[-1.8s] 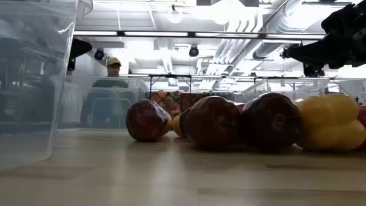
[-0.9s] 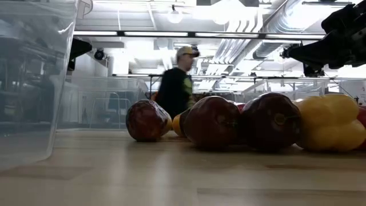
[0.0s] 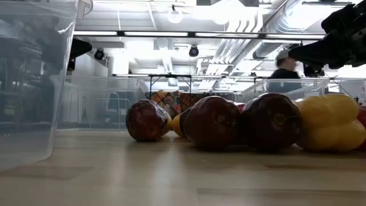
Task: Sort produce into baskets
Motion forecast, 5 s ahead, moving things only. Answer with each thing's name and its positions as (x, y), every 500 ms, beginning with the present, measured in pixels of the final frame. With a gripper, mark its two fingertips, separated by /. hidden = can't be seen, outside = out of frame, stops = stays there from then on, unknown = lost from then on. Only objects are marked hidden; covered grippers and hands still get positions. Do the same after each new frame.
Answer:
mottled red apple: (147, 120) (147, 120) (147, 120) (147, 120) (147, 120) (147, 120) (152, 120) (156, 121) (155, 120) (128, 115) (100, 110)
robot's left gripper: (90, 38)/(89, 37) (90, 38)/(89, 37) outside outside outside (155, 30)/(147, 9) (162, 72)/(137, 72) (165, 106)/(136, 111) (170, 114)/(147, 119) (170, 61)/(159, 60) (134, 27)/(135, 25)

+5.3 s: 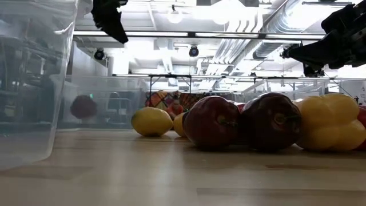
mottled red apple: (84, 108) (82, 118) stops
red apple: (213, 122) (213, 122) (213, 122) (213, 122) (213, 122) (209, 122) (203, 122) (201, 122) (208, 67) (166, 31) (119, 55)
clear plastic bin: (32, 81) (32, 81) (32, 81) (32, 81) (25, 80) stops
robot's left gripper: (122, 36)/(125, 34) (145, 18)/(149, 11) (180, 30)/(182, 13) (192, 36)/(176, 14) (222, 49)/(181, 51) (237, 88)/(206, 116) (225, 95)/(192, 115) (220, 104)/(198, 112) (218, 74)/(209, 73) (156, 9)/(155, 3) (104, 58)/(113, 59)

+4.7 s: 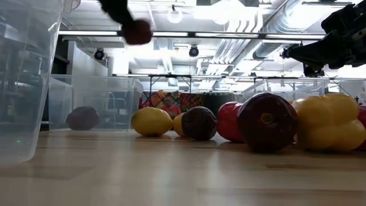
red apple: (137, 33) (108, 69) (116, 103) (107, 118) (100, 119) (103, 119) stops
robot's left gripper: (132, 29)/(134, 26) (103, 61)/(111, 61) (102, 66)/(113, 63) (121, 40)/(131, 25) (158, 16)/outside outside outside outside outside outside outside
robot's right gripper: (289, 55)/(289, 55) (289, 55)/(289, 55) (289, 55)/(289, 55) (289, 55)/(289, 55) (289, 55)/(289, 55) (289, 17)/(289, 17) outside (185, 31)/(185, 31) (192, 72)/(215, 85) (188, 104)/(222, 113) (185, 119)/(222, 127)

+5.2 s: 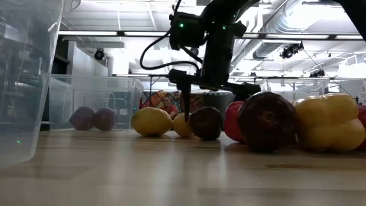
red apple: (105, 119) (105, 119) (105, 119) (105, 119) (105, 119) (104, 119) (101, 120) (95, 120) stops
dark brownish apple: (206, 123) (175, 87) (144, 51) (133, 57) (117, 61) (117, 78) (120, 105) (118, 118) stops
dark red apple: (268, 122) (268, 122) (268, 122) (268, 122) (268, 122) (268, 122) (268, 122) (268, 122) (268, 122) (268, 122) (280, 122)
yellow bell pepper: (329, 122) (330, 122) (331, 122) (331, 122) (331, 122) (331, 122) (331, 122) (331, 122) (331, 122) (331, 122) (350, 122)
robot's right gripper: (191, 122)/(224, 128) (201, 72)/(217, 79) (133, 31)/(140, 46) (130, 51)/(136, 66) (110, 55)/(118, 69) (111, 52)/(121, 67) (114, 47)/(126, 67) (161, 49)/(177, 57) (235, 27)/(247, 47) (240, 47)/(286, 73) (251, 126)/(309, 134)

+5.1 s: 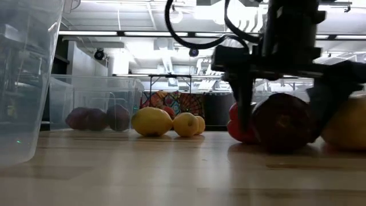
dark red apple: (283, 122) (212, 59) (141, 38) (134, 54) (123, 54) (121, 64) (116, 116) stops
yellow lemon: (152, 122) (152, 122) (152, 122) (152, 122) (152, 122) (152, 122) (152, 122) (152, 122) (152, 122) (152, 122) (159, 115)
robot's left gripper: outside outside outside outside outside outside outside outside (147, 68)/(154, 55) (158, 98)/(164, 99) (151, 114)/(153, 120)
robot's right gripper: (247, 131)/(304, 139) (220, 25)/(243, 44) (131, 30)/(141, 46) (125, 44)/(134, 60) (113, 50)/(125, 63) (111, 52)/(125, 70) (127, 40)/(139, 58) (178, 34)/(192, 42) (236, 2)/(253, 15) (249, 10)/(266, 25) (247, 9)/(264, 23)

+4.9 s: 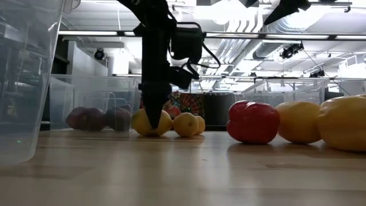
yellow lemon: (152, 122) (187, 89) (222, 55) (245, 46) (259, 53) (265, 59) (265, 69) hidden hidden hidden hidden
robot's left gripper: (153, 113)/(155, 119) (165, 81)/(167, 82) (214, 24)/(223, 14) (252, 46)/(264, 35) (266, 48)/(278, 39) (263, 54)/(277, 46) (262, 58)/(276, 50) (260, 60)/(279, 49) (242, 52)/(259, 43) (218, 11)/outside (134, 8)/outside
robot's right gripper: (247, 9)/(264, 24) outside/(259, 16) outside outside outside outside outside outside outside outside (203, 2)/(215, 24)

